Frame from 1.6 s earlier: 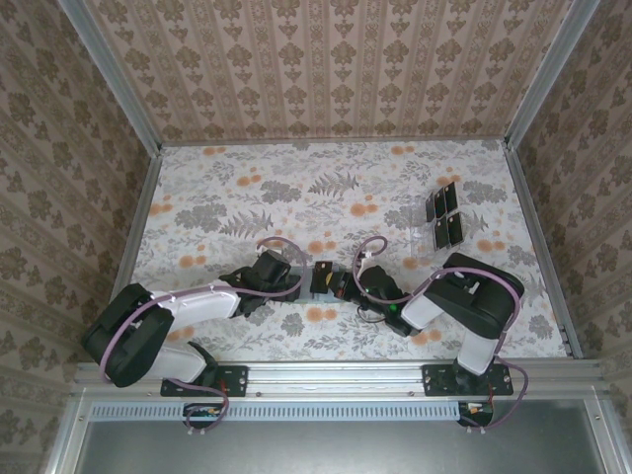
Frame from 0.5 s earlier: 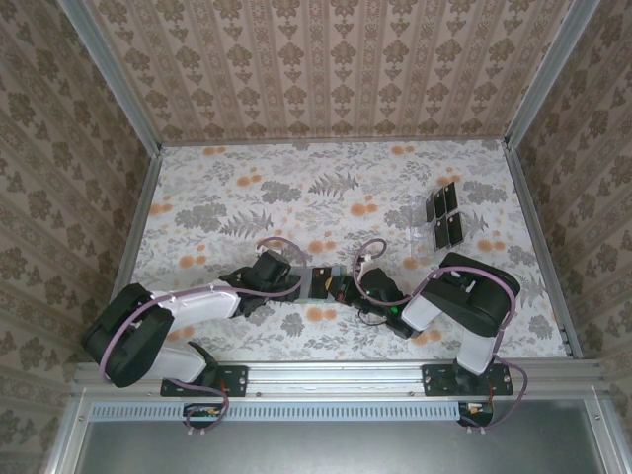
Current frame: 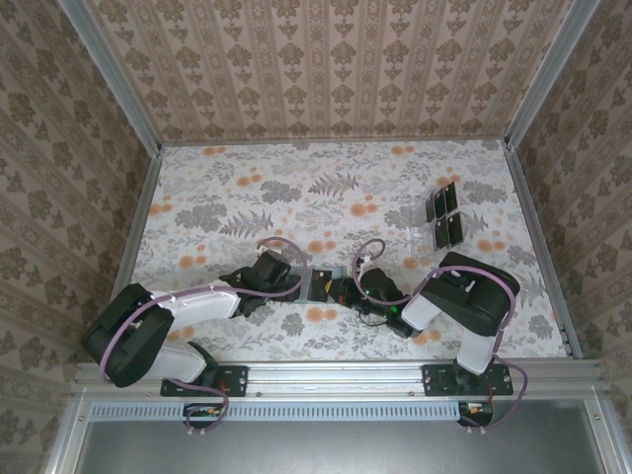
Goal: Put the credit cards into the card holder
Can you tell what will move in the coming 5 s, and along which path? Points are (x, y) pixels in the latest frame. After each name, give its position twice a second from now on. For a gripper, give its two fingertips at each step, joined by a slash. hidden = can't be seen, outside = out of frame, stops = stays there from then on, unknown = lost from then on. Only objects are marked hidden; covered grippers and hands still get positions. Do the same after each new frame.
black credit card: (319, 285) (311, 284) (306, 284) (305, 285) stops
robot's left gripper: (259, 278)/(292, 282) (259, 278)/(292, 282) (259, 278)/(292, 282) (250, 280)/(284, 282) (247, 280)/(281, 281) stops
robot's right gripper: (328, 286)/(328, 286) (320, 285)/(320, 285) (312, 284)/(312, 284) (318, 280)/(327, 282) (312, 278)/(318, 278) (310, 281)/(316, 282) (307, 280)/(312, 280) (302, 279)/(307, 280) (302, 273)/(313, 274) (303, 279)/(314, 280) (300, 278)/(311, 278)

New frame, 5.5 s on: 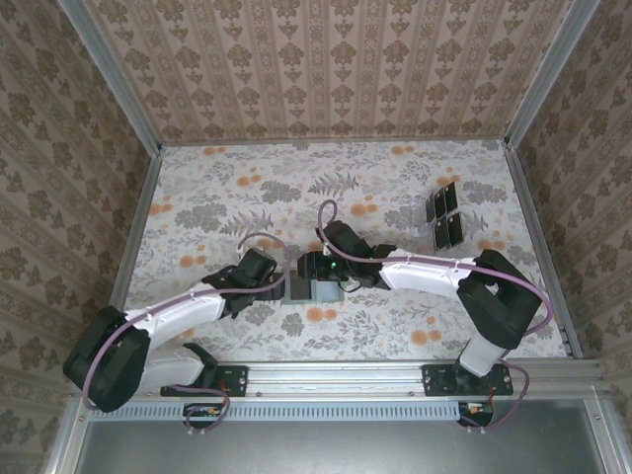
robot's left gripper: (241, 281)/(275, 281) (240, 273)/(275, 273) (249, 264)/(283, 264) (251, 269)/(285, 270) (248, 277)/(282, 277) (250, 278)/(284, 278) (250, 280)/(284, 280) (262, 278)/(294, 279) (273, 275)/(304, 277) (278, 272)/(308, 274) (287, 266)/(317, 269)
robot's right gripper: (300, 268)/(314, 269) (319, 261)/(334, 260) (326, 254)/(342, 250) (329, 261)/(344, 257) (321, 271)/(335, 267) (319, 273)/(332, 269) (320, 278)/(334, 273) (332, 271)/(348, 267) (346, 276)/(357, 274) (350, 277)/(351, 277) (348, 278)/(349, 278)

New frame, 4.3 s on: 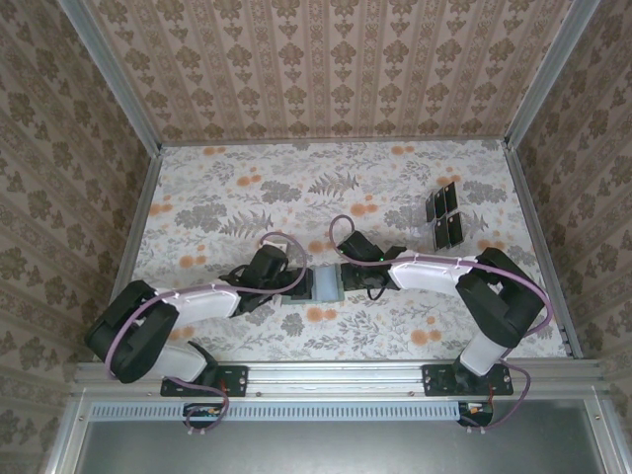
robot's left gripper: (276, 273)/(307, 275) (284, 270)/(314, 273) (295, 259)/(324, 263) (319, 265)/(347, 271) (320, 268)/(349, 272) (294, 250)/(324, 250) (261, 260)/(292, 256) (265, 269)/(296, 268) (277, 264)/(307, 266) (280, 264)/(311, 266) (280, 264)/(312, 269)
robot's right gripper: (350, 277)/(352, 277) (349, 278)/(349, 278) (346, 277)/(347, 277) (347, 273)/(357, 274) (364, 262)/(376, 264) (339, 276)/(341, 276) (325, 287)/(325, 287) (326, 285)/(326, 285) (325, 284)/(325, 284) (325, 284)/(325, 284) (341, 264)/(344, 264)

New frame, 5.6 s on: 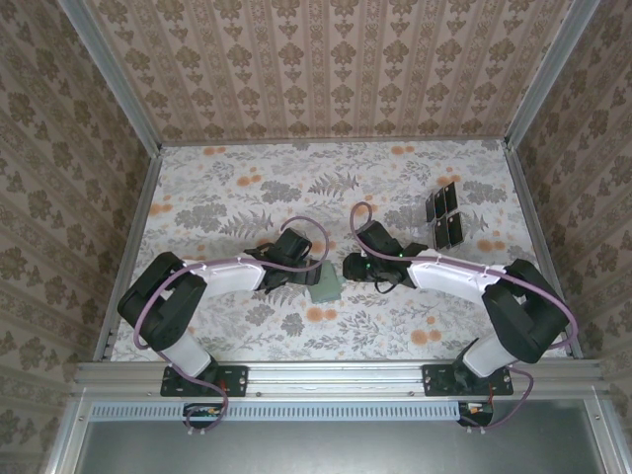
robot's left gripper: (280, 264)/(312, 270) (280, 264)/(312, 269) (280, 264)/(312, 269) (280, 264)/(312, 270) (280, 264)/(312, 269) (280, 264)/(312, 269) (280, 264)/(312, 269) (280, 264)/(312, 269) (279, 265)/(311, 269) (261, 270)/(293, 265) (253, 278)/(286, 272)
robot's right gripper: (347, 269)/(357, 270) (347, 269)/(352, 269) (347, 269)/(347, 269) (329, 274)/(329, 274) (325, 274)/(325, 274) (325, 273)/(325, 273) (324, 275)/(324, 275) (323, 276)/(323, 276) (323, 279)/(323, 279) (320, 283)/(320, 283) (311, 283)/(320, 282)

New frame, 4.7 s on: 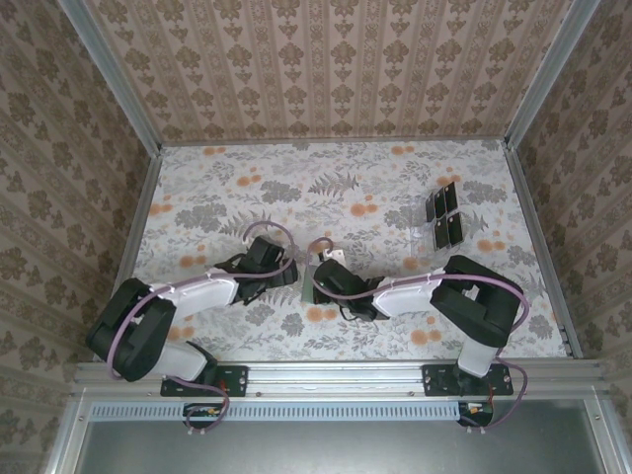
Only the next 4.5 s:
robot's left gripper: (256, 274)/(288, 269) (253, 278)/(286, 272) (252, 278)/(284, 273) (228, 241)/(263, 238) (192, 210)/(230, 206) (163, 228)/(200, 221) (182, 229)/(218, 227) (191, 224)/(225, 224) stops
robot's right gripper: (320, 284)/(320, 284) (304, 283)/(322, 278) (328, 259)/(351, 257) (387, 219)/(423, 225) (461, 194)/(495, 214) (479, 200)/(512, 220) (488, 208)/(521, 228) (474, 219)/(506, 237) (437, 214)/(472, 220) (433, 210)/(468, 214)

